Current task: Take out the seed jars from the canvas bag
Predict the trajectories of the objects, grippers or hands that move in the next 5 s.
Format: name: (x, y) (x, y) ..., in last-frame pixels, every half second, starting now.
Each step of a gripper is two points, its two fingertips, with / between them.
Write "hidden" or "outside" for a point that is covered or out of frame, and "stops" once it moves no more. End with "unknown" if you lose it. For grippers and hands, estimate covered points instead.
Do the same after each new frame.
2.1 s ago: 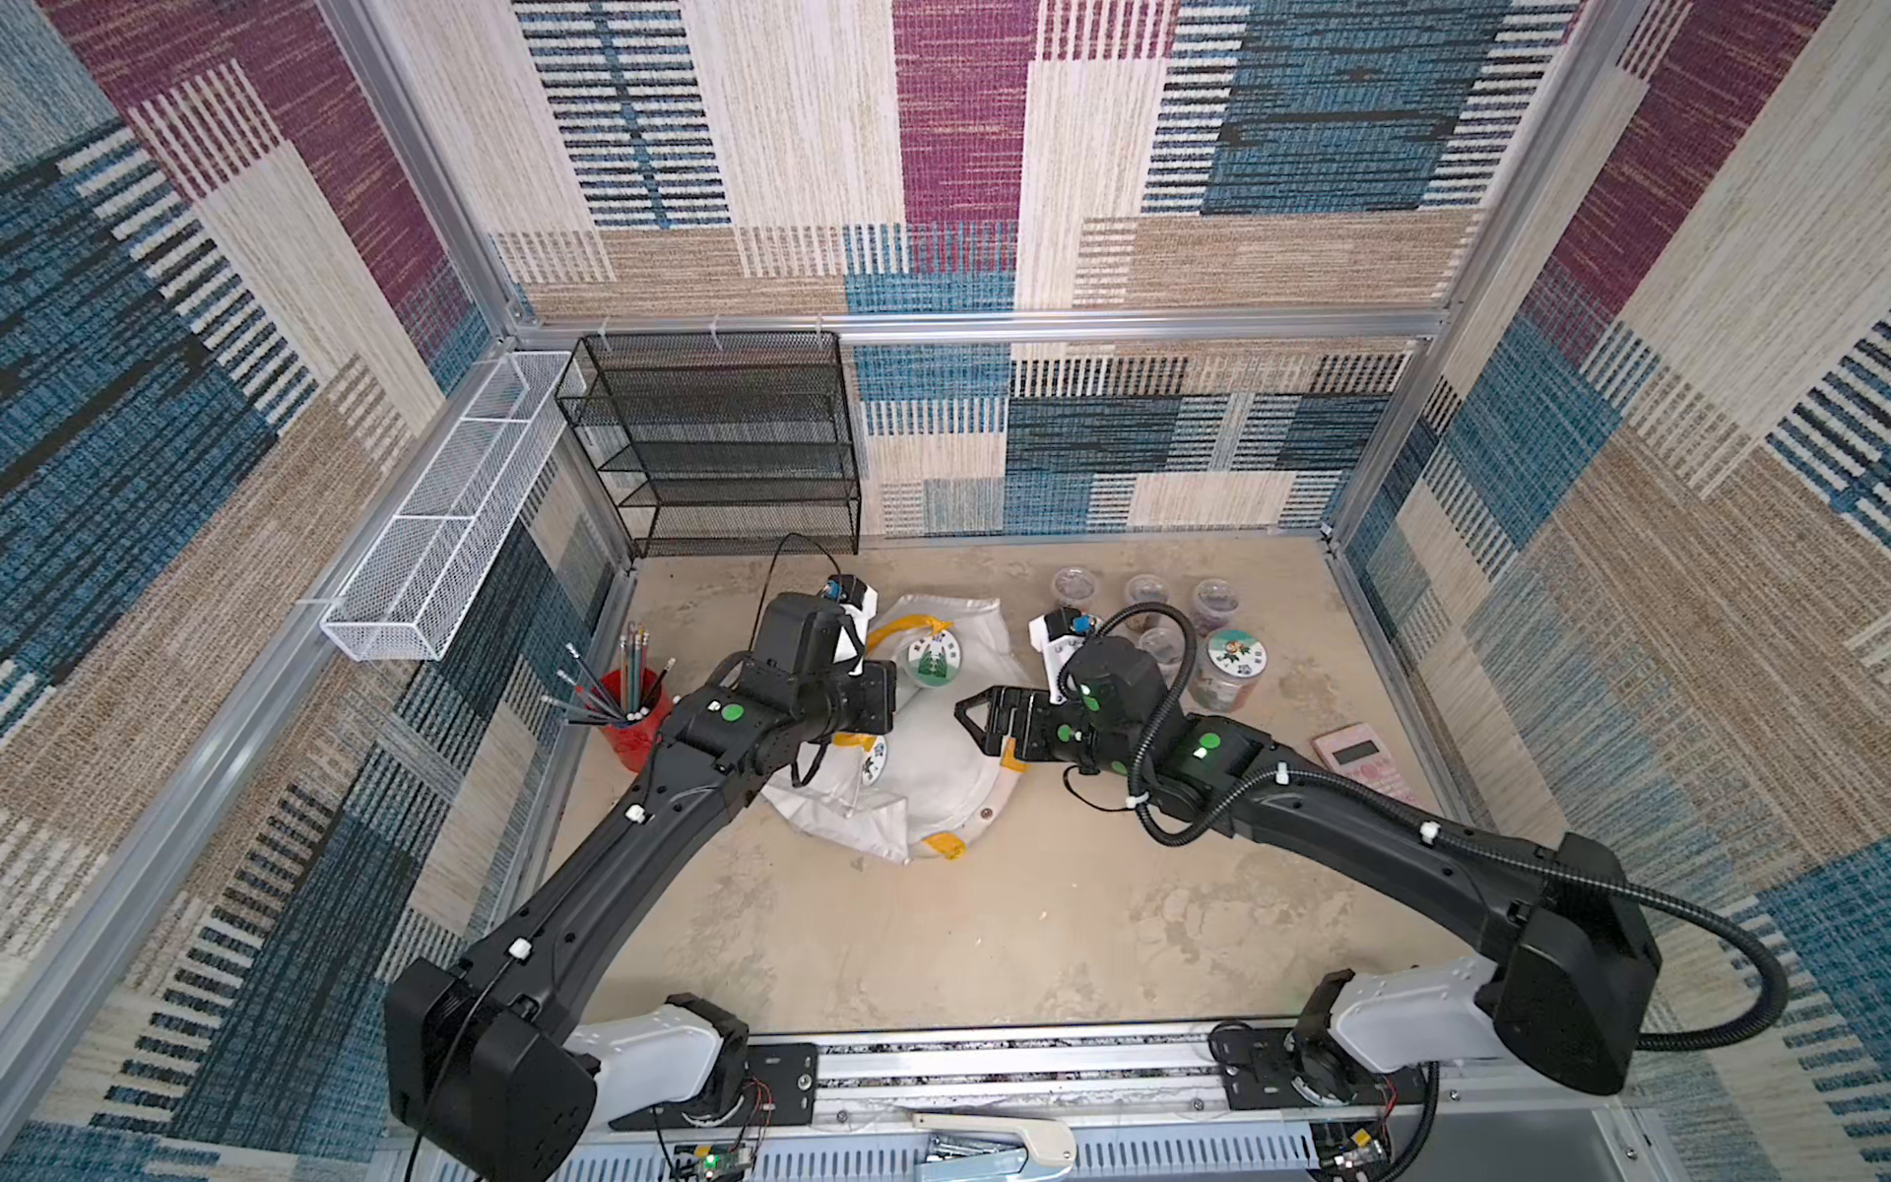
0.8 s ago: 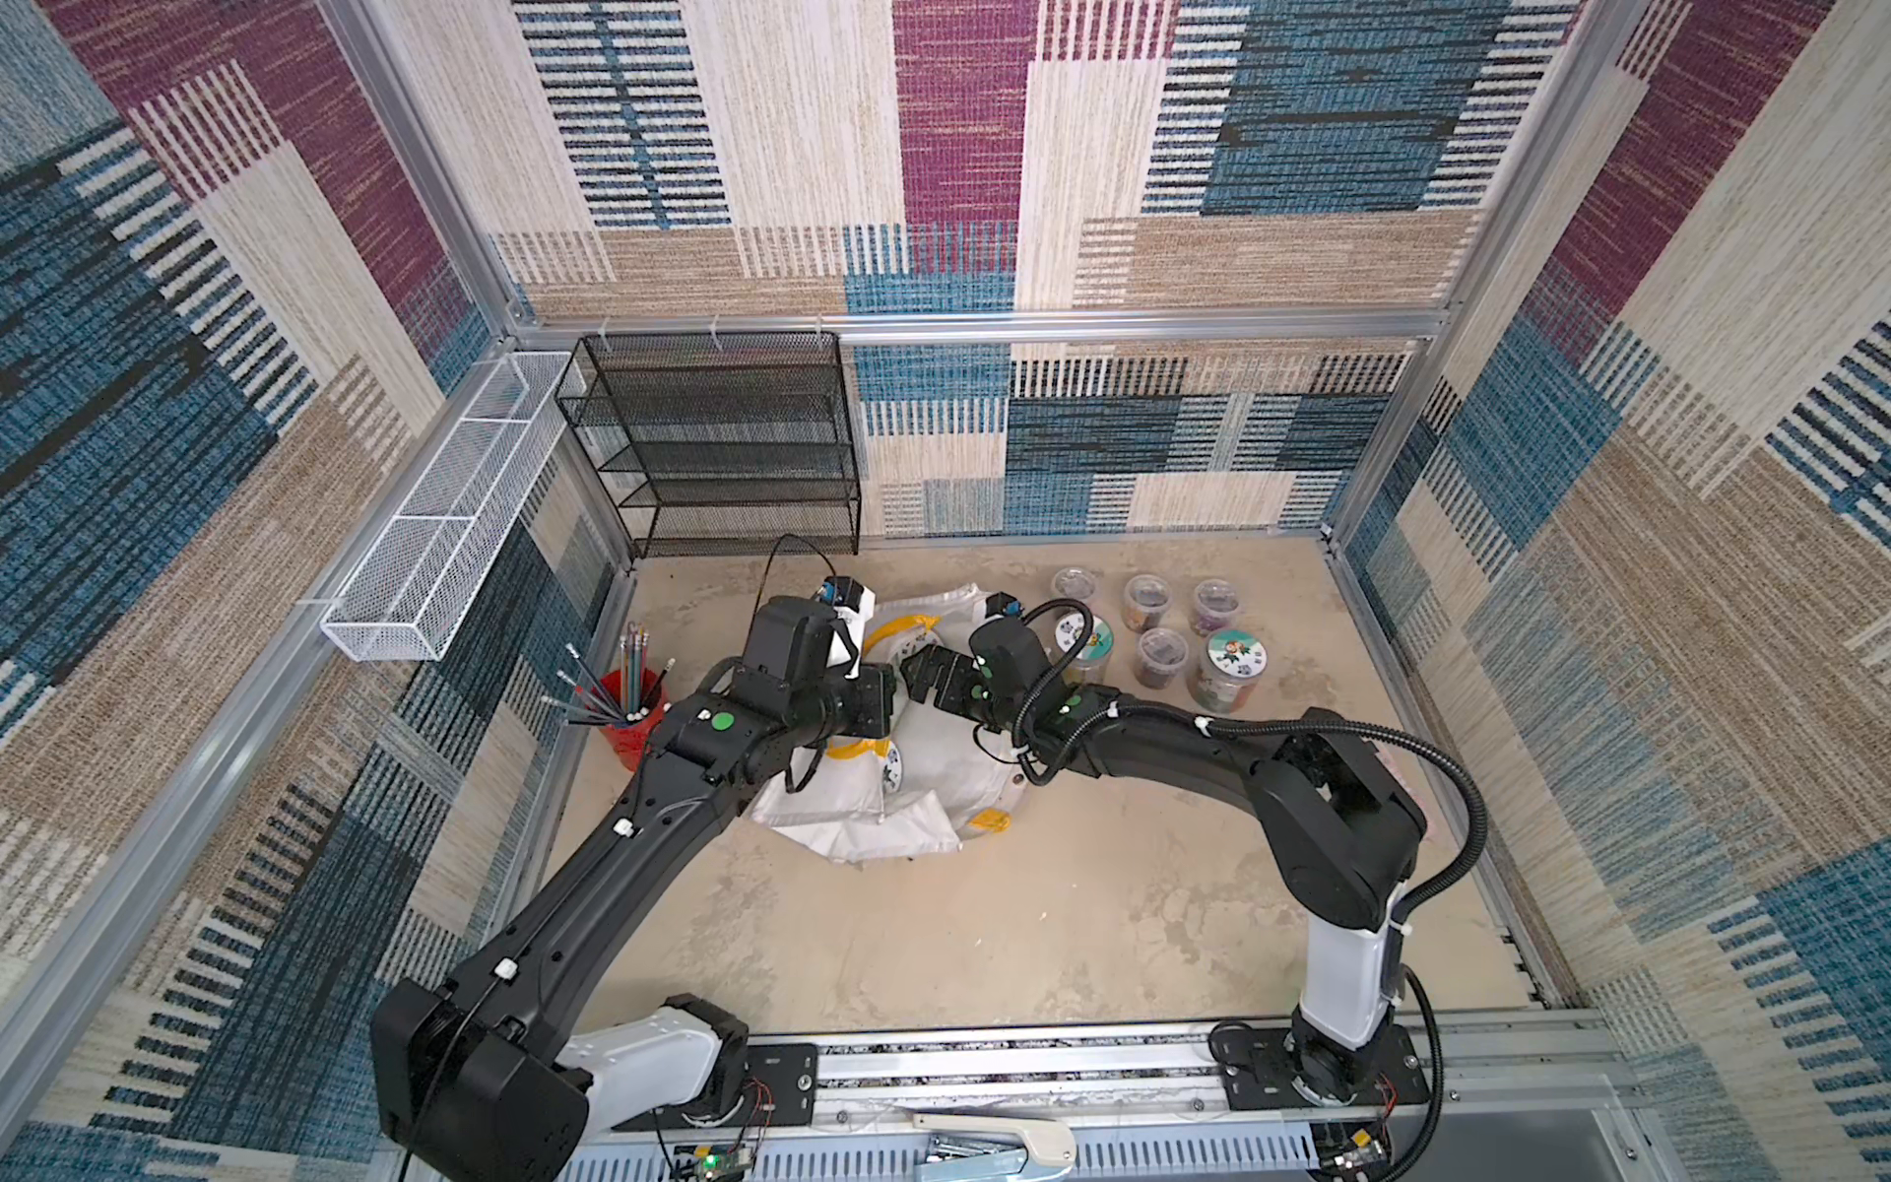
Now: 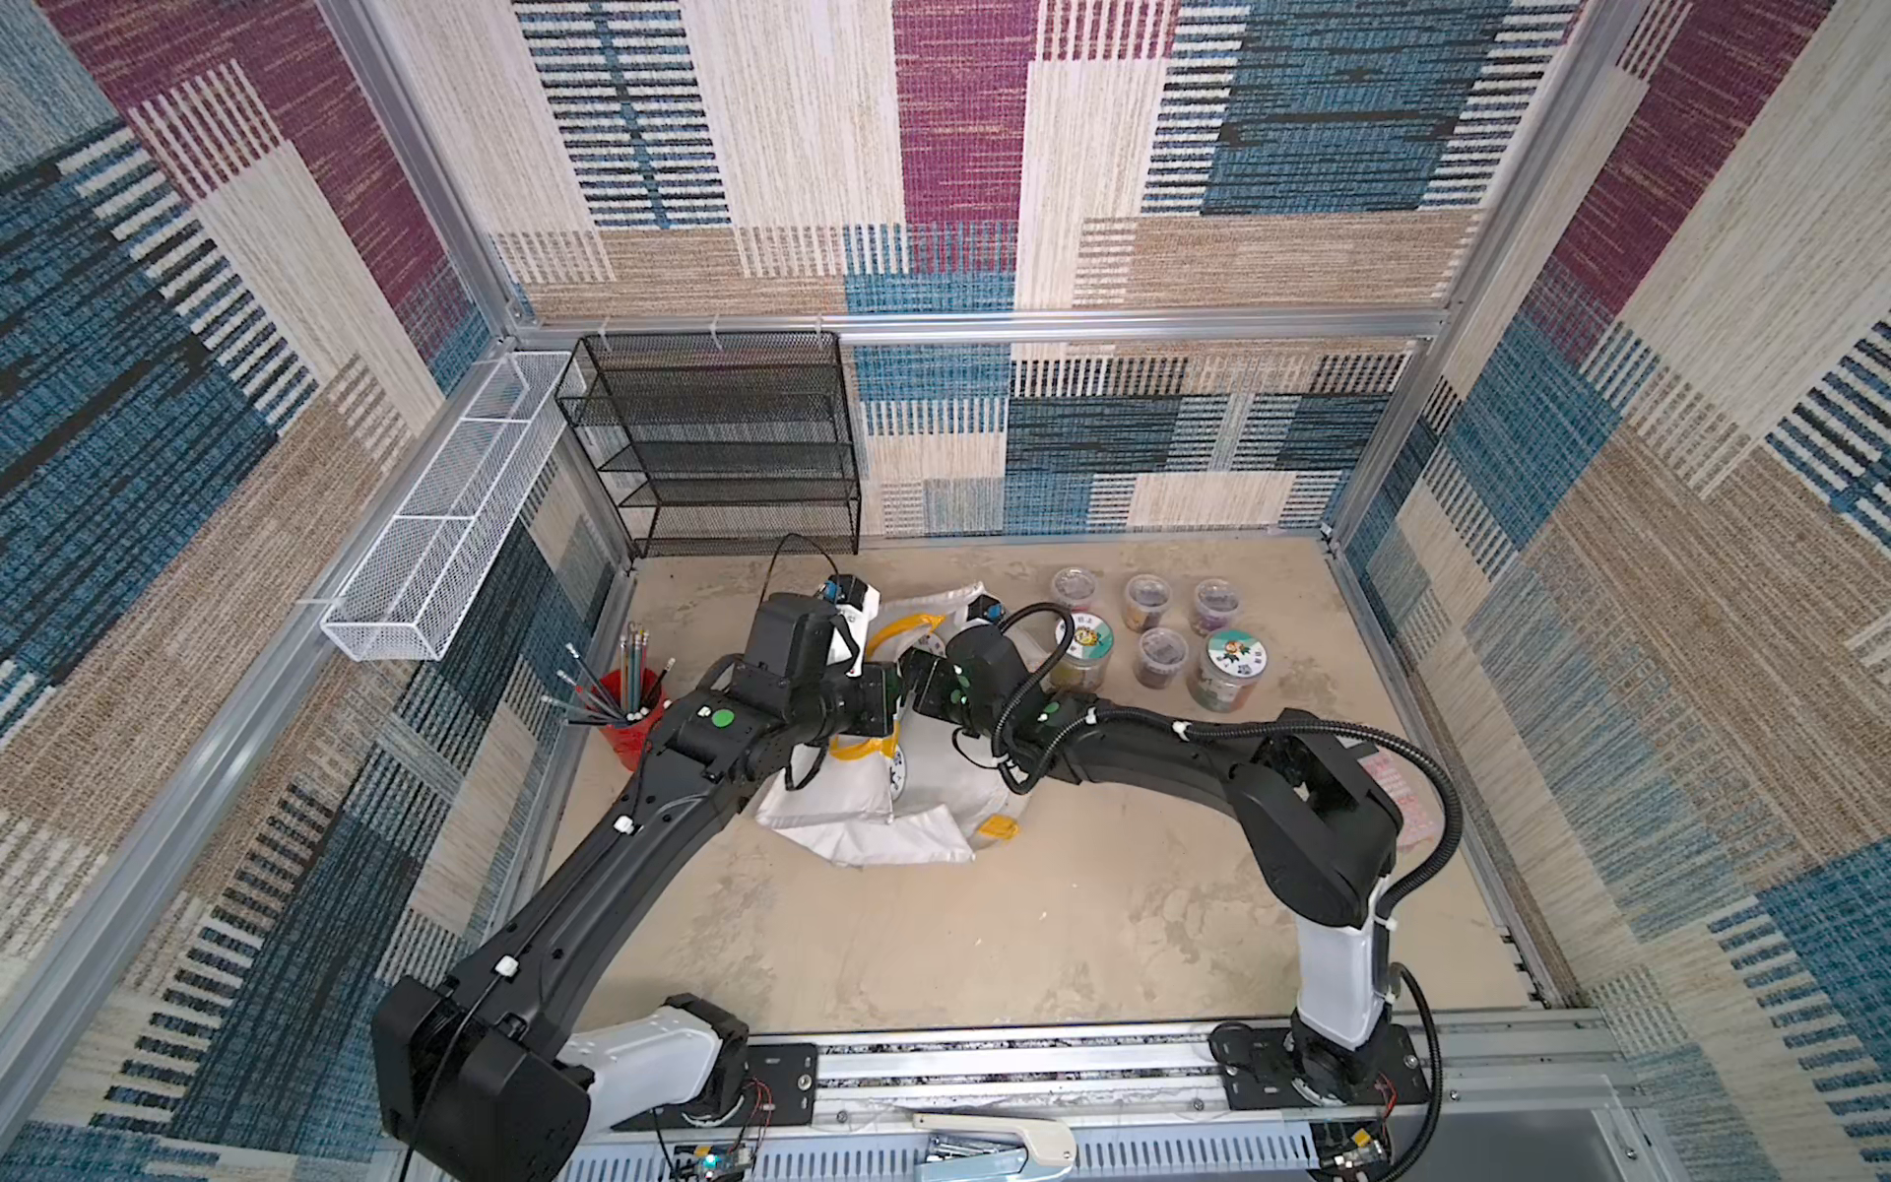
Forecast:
green seed jar with printed lid: (913, 668) hidden hidden hidden (961, 645) (1105, 638) (1204, 728) (1212, 754) (1202, 759) hidden hidden
robot's right gripper: (885, 667)/(944, 685) (893, 670)/(951, 688) (884, 646)/(925, 662) (909, 651)/(955, 666) (939, 649)/(989, 661) (1070, 628)/(1130, 643) (1201, 706)/(1268, 731) (1193, 726)/(1256, 748) (1183, 729)/(1243, 752) (1188, 671)/(1264, 702) (982, 691)/(1040, 692)

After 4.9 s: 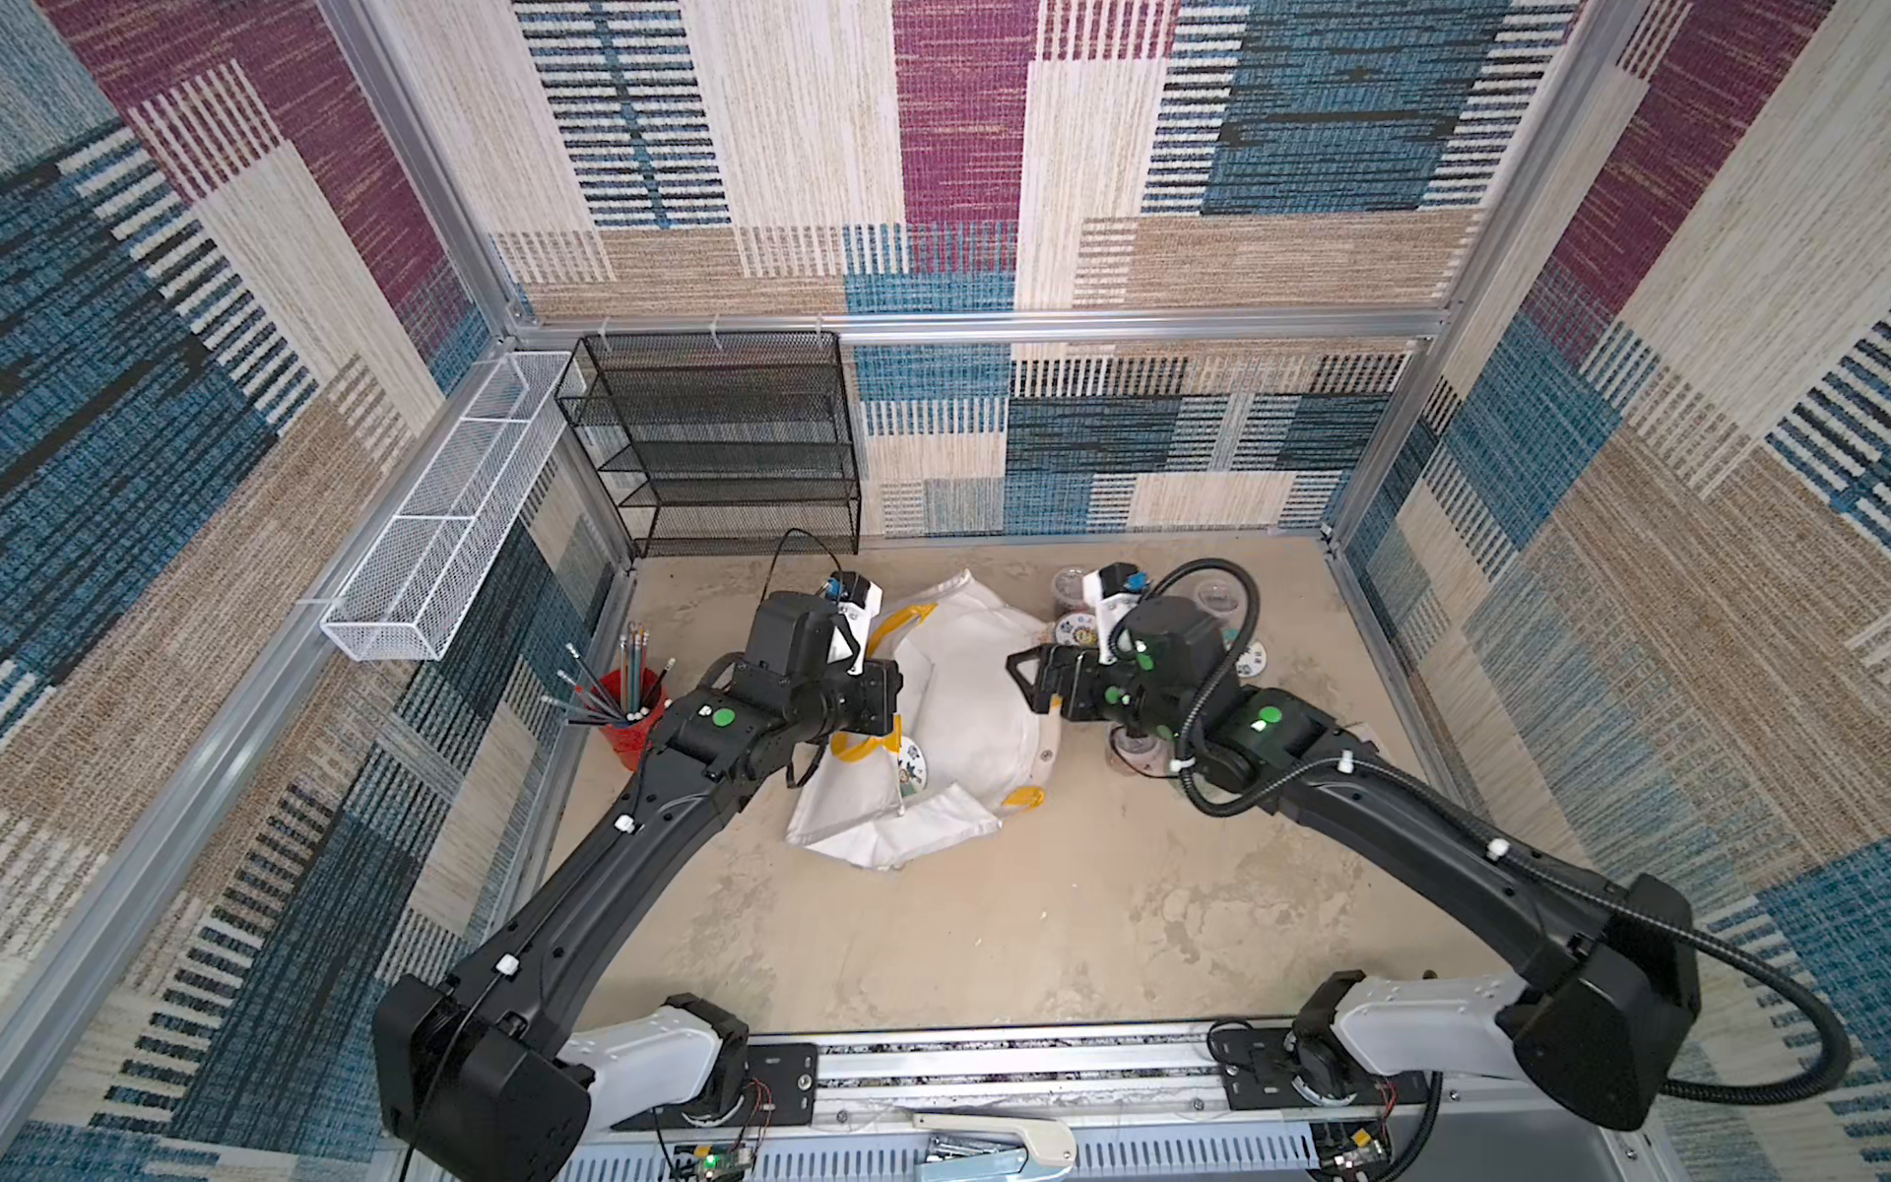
white canvas bag with yellow handles: (931, 721) (928, 731) (925, 759) (926, 772) (928, 773) (928, 771) (918, 755) (912, 734) (917, 697) (889, 647) (887, 641)
orange seed jar with printed lid: (901, 768) (901, 775) (891, 778) (881, 775) (875, 777) hidden hidden (958, 703) (1075, 693) (1111, 762) (1084, 772)
robot's left gripper: (899, 680)/(899, 680) (906, 668)/(906, 668) (908, 663)/(908, 663) (904, 681)/(904, 681) (905, 677)/(905, 677) (907, 674)/(907, 674) (900, 666)/(900, 666) (903, 635)/(903, 635) (869, 605)/(869, 605) (841, 588)/(841, 588) (860, 556)/(861, 555)
robot's right gripper: (1011, 662)/(1073, 665) (914, 783)/(969, 776) (865, 825)/(924, 812) (859, 782)/(928, 771) (840, 773)/(911, 764) (845, 768)/(901, 760) (872, 743)/(933, 735) (935, 728)/(1000, 712) (1068, 714)/(1139, 707) (1072, 766)/(1136, 749) (1050, 781)/(1108, 758)

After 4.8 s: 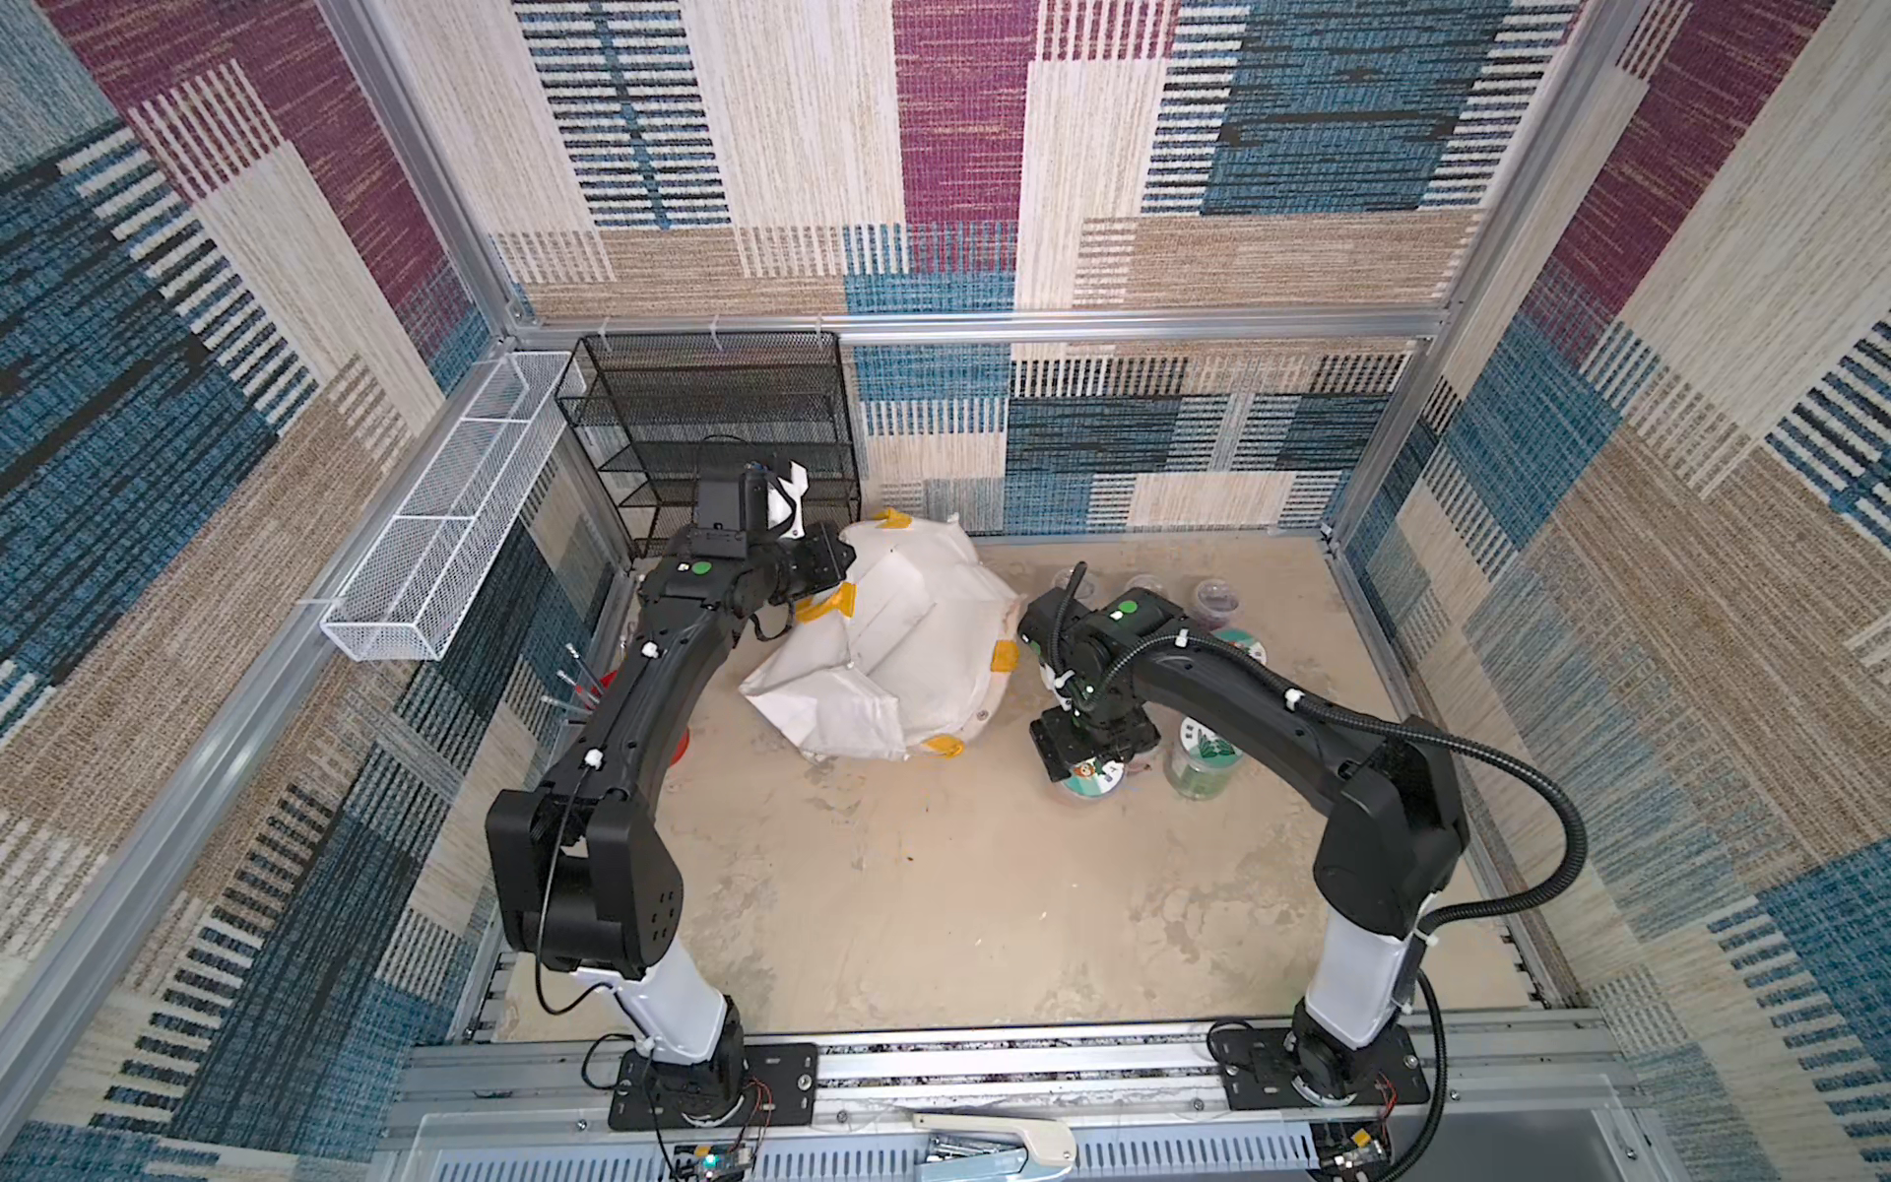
white canvas bag with yellow handles: (889, 641) (883, 641) (883, 638) (883, 638) (882, 637) (878, 632) (901, 600) (898, 638) stops
orange seed jar with printed lid: (1090, 768) (1075, 777) (1052, 759) stops
robot's left gripper: (852, 553)/(852, 553) (866, 558)/(866, 558) (864, 556)/(864, 556) (860, 554)/(861, 554) (859, 557)/(860, 557) (859, 554)/(859, 554) (844, 552)/(844, 552) (830, 582)/(850, 573) (800, 567)/(862, 544) (682, 646)/(764, 630) (680, 782)/(759, 764)
robot's right gripper: (1055, 776)/(1115, 754) (1046, 787)/(1103, 763) (1019, 720)/(1090, 699) (986, 659)/(1043, 663) (971, 657)/(1013, 673) (981, 635)/(983, 635) (993, 571)/(998, 571) (996, 606)/(1003, 605) (983, 544)/(1056, 543) (1197, 597)/(1289, 602) (1225, 684)/(1310, 691)

